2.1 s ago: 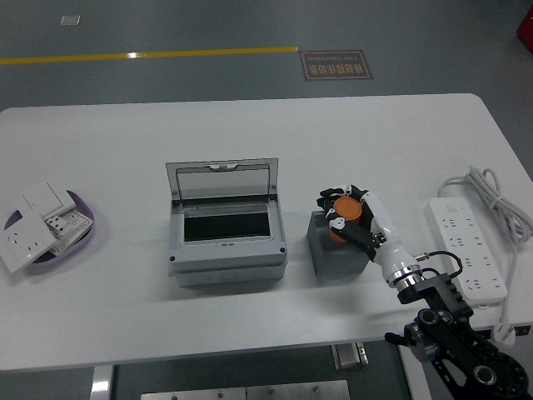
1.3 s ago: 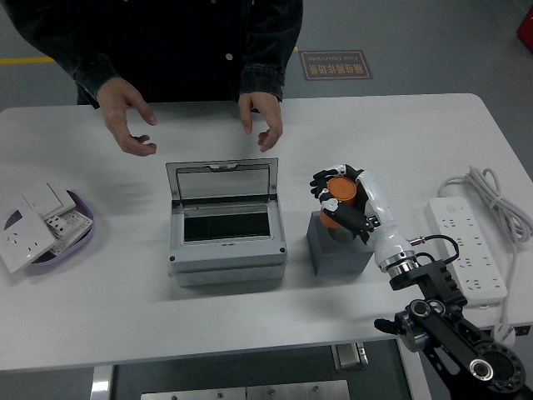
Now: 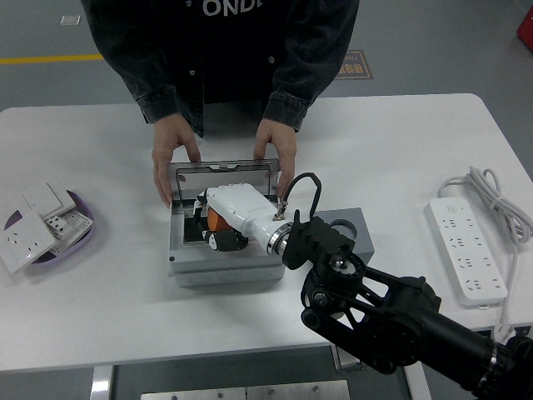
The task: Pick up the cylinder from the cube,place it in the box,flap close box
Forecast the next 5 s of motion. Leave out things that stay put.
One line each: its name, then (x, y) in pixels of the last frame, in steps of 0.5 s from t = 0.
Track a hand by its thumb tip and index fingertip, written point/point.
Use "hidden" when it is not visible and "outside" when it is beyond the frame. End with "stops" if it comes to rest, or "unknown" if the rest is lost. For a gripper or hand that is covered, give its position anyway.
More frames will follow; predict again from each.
orange cylinder: (229, 219) (230, 222) (227, 230) stops
transparent hinged box lid: (224, 180) (224, 180) (224, 180) (224, 180) (223, 181) (223, 197) (225, 221) stops
black and white robot hand: (204, 233)/(197, 208) (204, 235)/(190, 202) (183, 233)/(174, 190) (185, 200)/(183, 156) (202, 180)/(201, 139) (209, 207)/(202, 165) (212, 228)/(205, 189) (232, 207)/(229, 170) (307, 160)/(307, 122) (387, 143)/(388, 109) (385, 143)/(399, 118)
human hand on the left: (197, 161)/(169, 205) (197, 161)/(169, 205) (197, 161)/(169, 205) (198, 161)/(169, 205) (198, 161)/(169, 205) (197, 169)/(167, 210) (173, 151)/(145, 186) (141, 108)/(114, 141) outside outside outside
human hand on the right: (258, 157)/(281, 198) (259, 157)/(281, 197) (259, 157)/(281, 198) (259, 157)/(281, 199) (260, 158)/(281, 199) (261, 162)/(285, 198) (246, 148)/(268, 172) (223, 119)/(232, 136) outside outside outside

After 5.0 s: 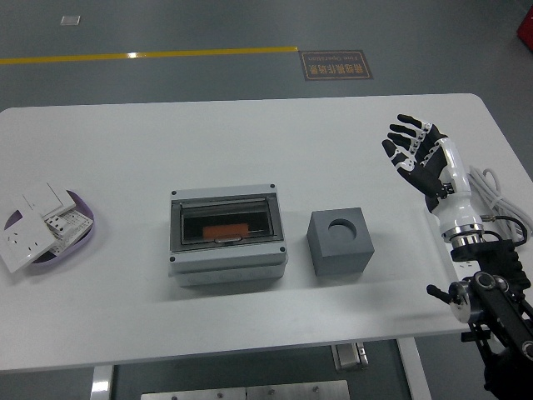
black and white robot hand: (385, 143)/(399, 118) (361, 161)/(369, 133) (374, 153)/(380, 127) (389, 145)/(395, 120) (395, 141)/(401, 118) (395, 141)/(401, 118) (392, 140)/(399, 118) (391, 140)/(397, 118) (391, 139)/(396, 116) (390, 136)/(396, 113) (394, 135)/(399, 113)

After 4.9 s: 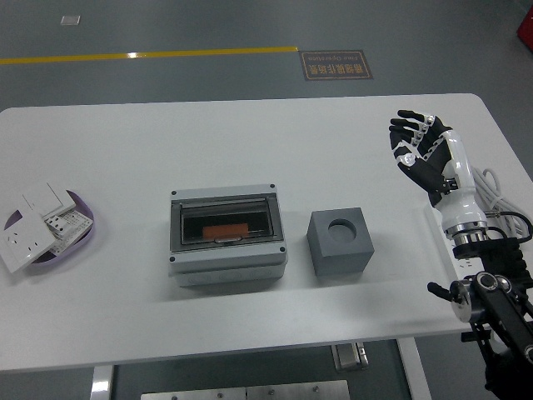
black and white robot hand: (394, 135)/(399, 113) (393, 135)/(399, 114) (391, 133)/(398, 112) (388, 134)/(395, 112) (386, 138)/(392, 116) (389, 132)/(395, 110) (395, 130)/(402, 109) (396, 131)/(403, 110) (395, 133)/(402, 112) (400, 133)/(409, 112) (407, 127)/(416, 106)

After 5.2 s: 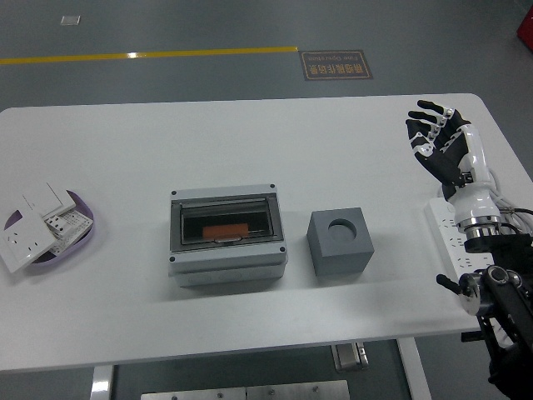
black and white robot hand: (410, 125)/(419, 103) (408, 126)/(417, 104) (411, 128)/(419, 106) (417, 127)/(425, 105) (424, 124)/(434, 102) (436, 121)/(445, 99) (432, 124)/(440, 102) (432, 127)/(440, 106) (437, 132)/(444, 106) (439, 140)/(445, 105) (441, 140)/(448, 105)

